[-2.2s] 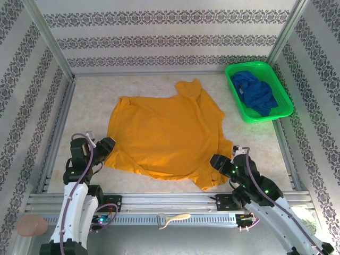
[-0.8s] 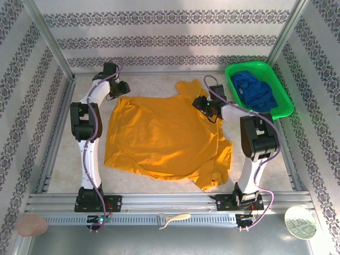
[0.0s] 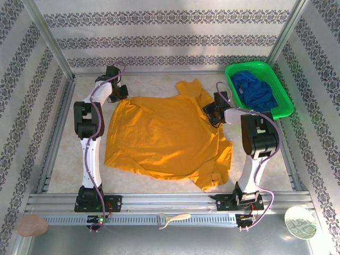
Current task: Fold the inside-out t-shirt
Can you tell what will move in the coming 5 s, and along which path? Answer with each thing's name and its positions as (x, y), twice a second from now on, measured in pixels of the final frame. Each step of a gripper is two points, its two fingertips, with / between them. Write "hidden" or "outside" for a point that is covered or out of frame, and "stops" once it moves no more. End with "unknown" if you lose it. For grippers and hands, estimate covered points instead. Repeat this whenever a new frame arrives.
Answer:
orange t-shirt: (170, 136) (171, 135) (172, 133) (172, 130) (169, 125) (166, 119) (164, 115) stops
robot's left gripper: (124, 98)/(124, 98) (105, 91)/(109, 88) (124, 97)/(129, 94) (128, 99)/(132, 95) (119, 95)/(123, 90) (135, 116)/(139, 112) (134, 112)/(139, 107) (140, 110)/(145, 105) (144, 122)/(149, 117) (143, 121)/(148, 116) (135, 112)/(142, 107)
robot's right gripper: (206, 111)/(209, 116) (209, 111)/(212, 117) (209, 111)/(212, 117) (205, 101)/(208, 107) (196, 88)/(201, 95) (193, 118)/(198, 124) (200, 103)/(204, 109) (205, 129)/(214, 135) (207, 147)/(209, 148) (216, 159)/(221, 163) (213, 155)/(220, 159)

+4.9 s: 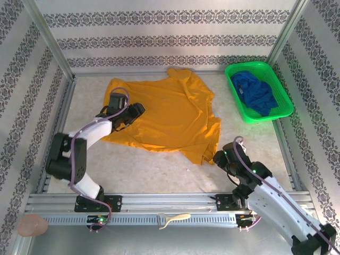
robot's left gripper: (138, 115)/(144, 110) (121, 126)/(129, 120) (117, 130)/(124, 124) (113, 133)/(121, 126) (102, 145)/(110, 136) (102, 148)/(109, 139) (103, 147)/(108, 141) (102, 134)/(108, 128) (114, 135)/(114, 135) (106, 150)/(109, 147) (106, 131)/(113, 126)
robot's right gripper: (217, 157)/(222, 161) (204, 147)/(210, 150) (204, 145)/(209, 148) (203, 144)/(204, 145) (205, 172)/(205, 172) (206, 174)/(206, 175) (206, 173)/(206, 173) stops

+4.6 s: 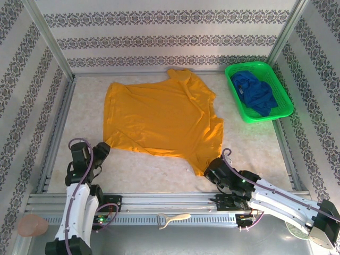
orange t-shirt: (165, 120) (165, 120) (165, 120) (165, 120) (165, 120) (165, 118) (164, 115) (164, 112) (164, 109) stops
robot's left gripper: (104, 151)/(108, 146) (108, 131)/(116, 126) (110, 128)/(119, 127) (115, 131)/(119, 131) (115, 134)/(115, 134) (104, 149)/(104, 149) (101, 147)/(101, 147) (101, 128)/(101, 128) (107, 115)/(107, 115) (103, 110)/(113, 106) (113, 124)/(122, 117)
robot's right gripper: (206, 172)/(207, 172) (207, 171)/(207, 171) (207, 171)/(207, 171) (207, 171)/(207, 171) (208, 171)/(208, 171) (210, 159)/(210, 159) (213, 146)/(213, 146) (213, 125)/(214, 125) (212, 112)/(212, 112) (206, 97)/(213, 101) (212, 132)/(219, 136)

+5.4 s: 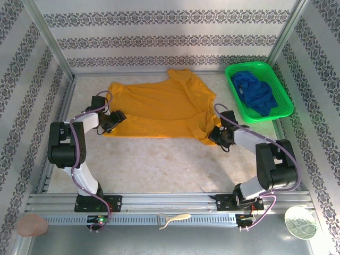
orange t-shirt: (164, 108) (166, 116) stops
robot's left gripper: (116, 127)/(125, 120) (116, 138)/(123, 130) (114, 134)/(122, 126) (117, 137)/(124, 129) (118, 136)/(125, 128) (118, 135)/(125, 127) (118, 135)/(126, 127) (118, 137)/(125, 129) stops
robot's right gripper: (213, 139)/(213, 139) (219, 150)/(221, 152) (213, 127)/(218, 130) (203, 126)/(208, 128) (205, 126)/(207, 127) (205, 115)/(205, 115) (195, 104)/(201, 106) (204, 115)/(210, 116) (206, 116)/(206, 116) (211, 105)/(213, 106) (204, 129)/(204, 129)

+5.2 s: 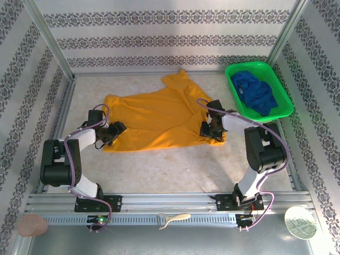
robot's left gripper: (118, 138)/(125, 130) (118, 138)/(126, 130) (118, 138)/(126, 130) (118, 138)/(126, 130) (118, 138)/(126, 130) (118, 138)/(126, 130) (118, 138)/(126, 130) (118, 138)/(126, 130) (118, 138)/(126, 130) (118, 137)/(126, 129) (117, 124)/(124, 116)
robot's right gripper: (203, 135)/(207, 136) (204, 115)/(208, 116) (200, 124)/(204, 125) (201, 122)/(202, 122) (201, 103)/(201, 103) (197, 105)/(200, 106) (207, 112)/(212, 112) (207, 114)/(207, 114) (211, 107)/(211, 107) (206, 101)/(211, 105) (220, 122)/(226, 127)

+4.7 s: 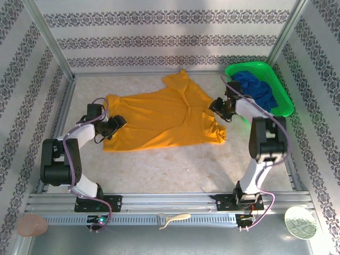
orange t-shirt: (165, 116) (165, 116) (165, 116) (166, 124) (167, 128) stops
robot's left gripper: (117, 132)/(125, 124) (117, 127)/(125, 119) (118, 139)/(126, 131) (117, 145)/(125, 136) (109, 148)/(118, 137) (108, 108)/(116, 102) (111, 105)/(117, 101) (117, 105)/(117, 105) (118, 105)/(118, 105) (118, 104)/(118, 104) (119, 101)/(119, 101)
robot's right gripper: (211, 109)/(217, 114) (219, 133)/(226, 138) (218, 139)/(218, 139) (225, 146)/(226, 146) (227, 151)/(233, 156) (214, 90)/(221, 94) (197, 77)/(203, 80) (188, 82)/(195, 85) (188, 79)/(194, 82) (189, 79)/(196, 82) (193, 82)/(193, 82)

